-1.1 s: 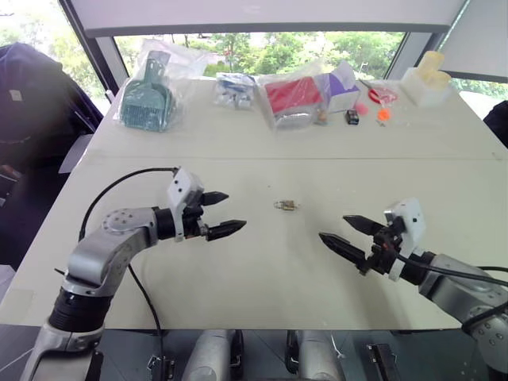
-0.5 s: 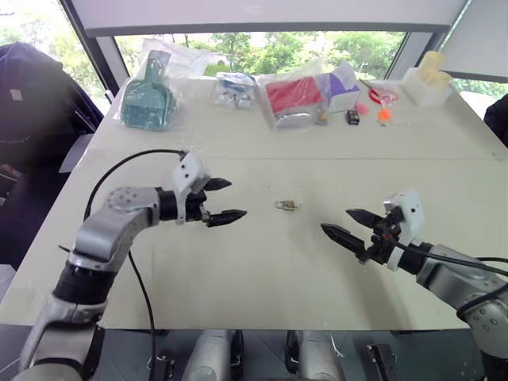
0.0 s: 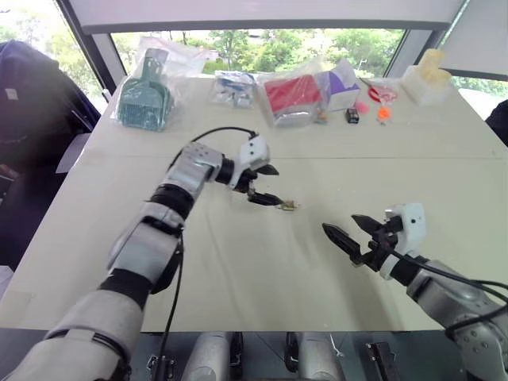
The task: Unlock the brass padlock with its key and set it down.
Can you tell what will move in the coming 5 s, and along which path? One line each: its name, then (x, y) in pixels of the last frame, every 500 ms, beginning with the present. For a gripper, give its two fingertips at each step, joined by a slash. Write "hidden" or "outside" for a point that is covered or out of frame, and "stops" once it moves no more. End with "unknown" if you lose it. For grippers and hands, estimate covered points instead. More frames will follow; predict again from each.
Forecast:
brass padlock: (286, 206) (289, 196) (294, 183) (303, 169) (309, 167) (314, 165) (310, 164) (318, 160) (327, 162) stops
small silver key: (297, 206) (301, 195) (306, 182) (318, 169) (324, 166) (331, 163) (327, 161) (337, 158) (347, 160) stops
left gripper: (279, 175)/(284, 202) (290, 180)/(294, 201) (297, 173)/(300, 189) (310, 164)/(311, 176) (316, 160)/(317, 174) (322, 156)/(323, 171) (319, 153)/(321, 168) (329, 152)/(329, 167) (338, 152)/(336, 171) (342, 153)/(338, 172) (333, 144)/(333, 171)
right gripper: (351, 215)/(322, 224) (348, 207)/(328, 208) (342, 187)/(334, 183) (335, 171)/(335, 164) (333, 167)/(332, 161) (330, 163)/(330, 157) (326, 162)/(326, 152) (353, 152)/(353, 143) (332, 161)/(330, 156) (331, 164)/(329, 159) (329, 165)/(328, 159)

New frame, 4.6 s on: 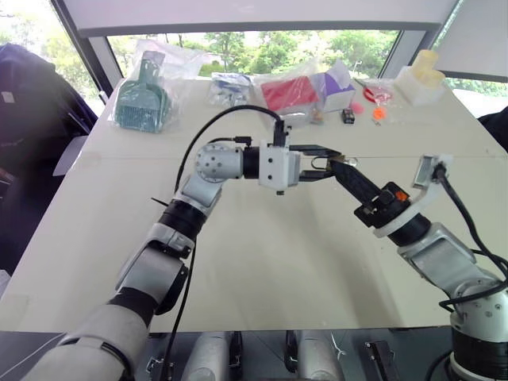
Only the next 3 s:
brass padlock: (330, 162) (329, 162) (328, 161) (326, 162) (323, 164) (306, 178) (300, 189)
small silver key: (352, 162) (350, 162) (348, 162) (345, 163) (342, 167) (320, 180) (313, 190)
left gripper: (341, 153)/(338, 172) (331, 141)/(332, 170) (321, 129)/(325, 169) (313, 120)/(319, 165) (311, 114)/(314, 160) (259, 166)/(271, 198) (249, 171)/(265, 202)
right gripper: (330, 164)/(329, 159) (329, 165)/(327, 159) (328, 165)/(326, 159) (327, 166)/(324, 161) (324, 170)/(321, 164) (306, 182)/(304, 177) (301, 192)/(297, 188)

